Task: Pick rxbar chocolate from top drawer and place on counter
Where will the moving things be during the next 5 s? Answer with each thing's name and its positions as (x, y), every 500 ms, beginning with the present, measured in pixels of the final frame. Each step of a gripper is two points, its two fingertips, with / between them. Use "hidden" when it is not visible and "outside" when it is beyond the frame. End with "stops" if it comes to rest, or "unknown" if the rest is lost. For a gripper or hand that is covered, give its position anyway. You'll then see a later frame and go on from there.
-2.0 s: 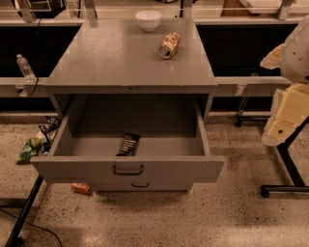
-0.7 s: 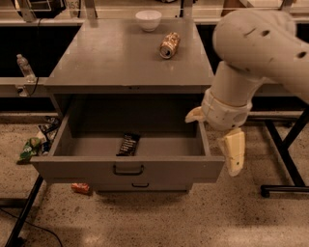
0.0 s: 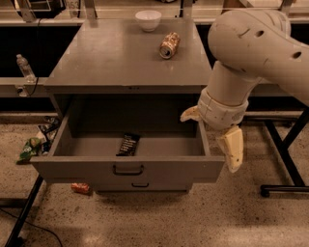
robot gripper with yellow fingers: (181, 120)/(233, 171) (150, 118)/(208, 158) (129, 117)/(189, 149) (112, 117)/(172, 142) (96, 116)/(156, 136) (98, 118)/(153, 134) (100, 122)/(150, 134) (102, 128)/(149, 138) (103, 133)/(149, 142) (105, 137)/(148, 147) (109, 140)/(146, 149)

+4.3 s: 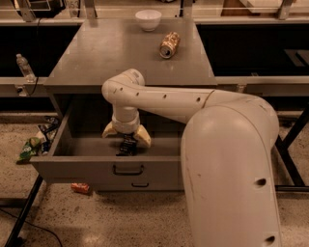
black rxbar chocolate bar: (128, 145) (128, 145) (128, 146) (126, 146) (123, 146) (126, 143) (133, 135) (138, 119) (137, 114) (128, 98) (120, 82)
robot gripper with yellow fingers: (103, 137)/(149, 146) (108, 139)/(147, 148) (112, 141)/(145, 150) (115, 143)/(141, 150) (114, 143)/(132, 149) (118, 139)/(136, 146) (126, 130)/(144, 140) (130, 112)/(148, 125) (129, 107)/(147, 121) (121, 92)/(138, 105) (112, 77)/(130, 89)

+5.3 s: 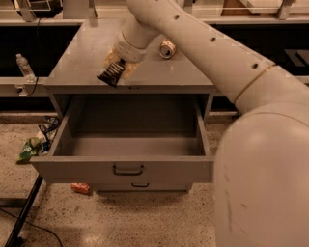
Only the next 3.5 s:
black rxbar chocolate bar: (114, 72) (105, 61) (95, 50) (99, 52) (104, 58) (106, 60) stops
robot gripper with yellow fingers: (106, 67)/(124, 78) (97, 55)/(114, 67) (89, 42)/(105, 56) (92, 43)/(108, 57) (93, 47)/(113, 61) (95, 23)/(133, 57) (118, 7)/(157, 47) (140, 0)/(174, 39)

